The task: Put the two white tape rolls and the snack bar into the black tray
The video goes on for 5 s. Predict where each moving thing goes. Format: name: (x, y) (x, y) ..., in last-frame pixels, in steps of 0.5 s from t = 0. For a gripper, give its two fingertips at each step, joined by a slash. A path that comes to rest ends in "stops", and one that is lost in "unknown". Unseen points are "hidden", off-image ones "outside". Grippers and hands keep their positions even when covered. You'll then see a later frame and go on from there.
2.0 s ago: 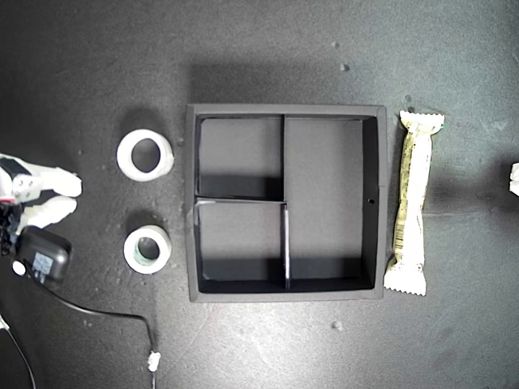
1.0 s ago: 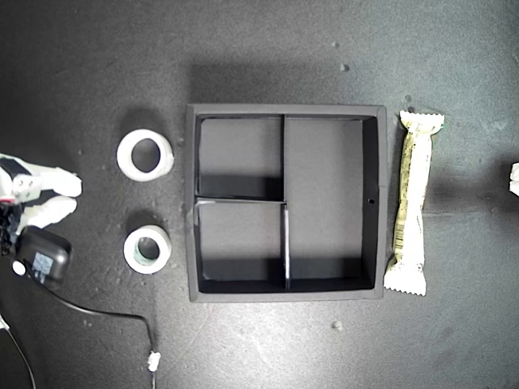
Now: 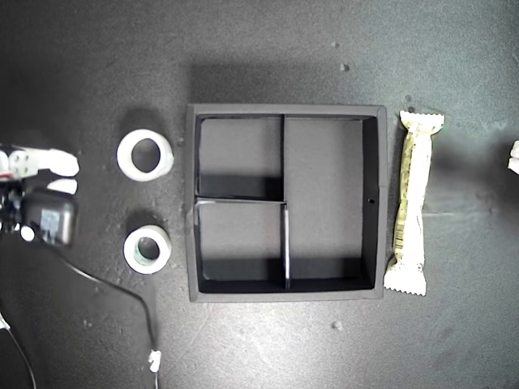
wide white tape roll: (145, 155) (145, 155) (145, 155) (145, 155) (141, 153) (147, 136) (193, 133) (216, 132) (236, 141) (245, 150) (240, 161)
yellow-green snack bar: (413, 203) (413, 203) (413, 203) (413, 203) (413, 203) (413, 203) (413, 203) (413, 203) (413, 203) (435, 215) (403, 250)
robot's left gripper: (63, 186)/(63, 182) (136, 225)/(137, 223) (132, 205)/(137, 181) (131, 194)/(140, 170) (134, 171)/(136, 163) (144, 156)/(145, 154) (187, 153)/(188, 151) (202, 152)/(203, 150) (219, 156)/(221, 153) (238, 164)/(239, 162) (224, 190)/(225, 188)
robot's right gripper: (509, 165)/(510, 164) (492, 105)/(492, 104) (495, 123)/(495, 122) (491, 151)/(491, 150) (491, 173)/(491, 173) (514, 113)/(514, 113) (514, 181)/(514, 181) (465, 222)/(459, 220) (436, 218)/(409, 210) (429, 218)/(425, 217) (374, 277)/(370, 276)

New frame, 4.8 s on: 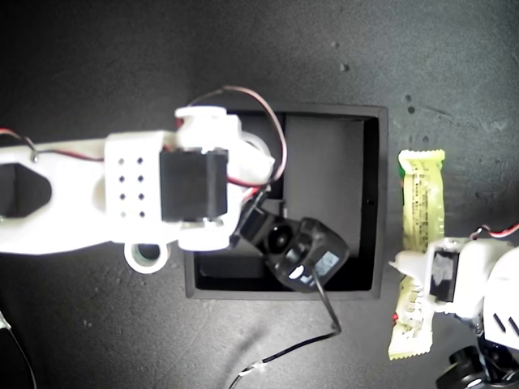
wide white tape roll: (242, 160) (235, 162) (231, 164) stops
small white tape roll: (148, 250) (148, 250) hidden (148, 250) (148, 250) (148, 250) (126, 238) (185, 245) (242, 254) (231, 251) (230, 251)
yellow-green snack bar: (420, 254) (368, 243) (341, 226) (341, 224) (341, 224) (341, 224) (341, 224) (341, 224) (341, 223) (339, 218) (337, 213)
robot's left gripper: (223, 185)/(224, 183) (225, 191)/(229, 183) (187, 224)/(200, 198) (131, 294)/(140, 273) (134, 286)/(140, 266) (141, 288)/(148, 269) (135, 258)/(136, 252) (179, 279)/(180, 276) (238, 285)/(240, 282) (207, 275)/(223, 248) (78, 241)/(86, 217)
robot's right gripper: (411, 265)/(406, 265) (332, 267)/(320, 264) (407, 213)/(383, 202) outside outside outside/(517, 177) (517, 195)/(515, 184) (509, 196)/(509, 195) (489, 201)/(489, 200) (488, 206)/(488, 206) (485, 189)/(485, 188)

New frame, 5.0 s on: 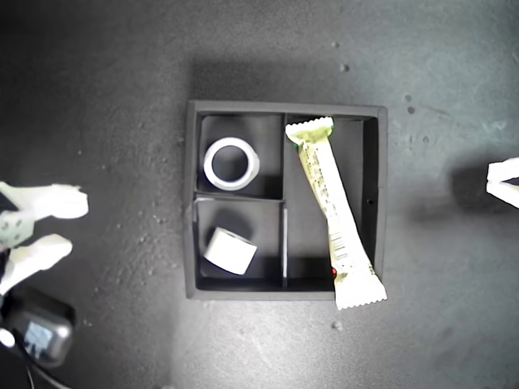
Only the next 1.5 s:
robot's left gripper: (74, 238)/(81, 216) (71, 209)/(71, 209) (68, 202)/(68, 201) (62, 204)/(64, 197)
robot's right gripper: (485, 186)/(485, 186) (506, 184)/(506, 184) (511, 190)/(511, 189) (511, 191)/(511, 190)

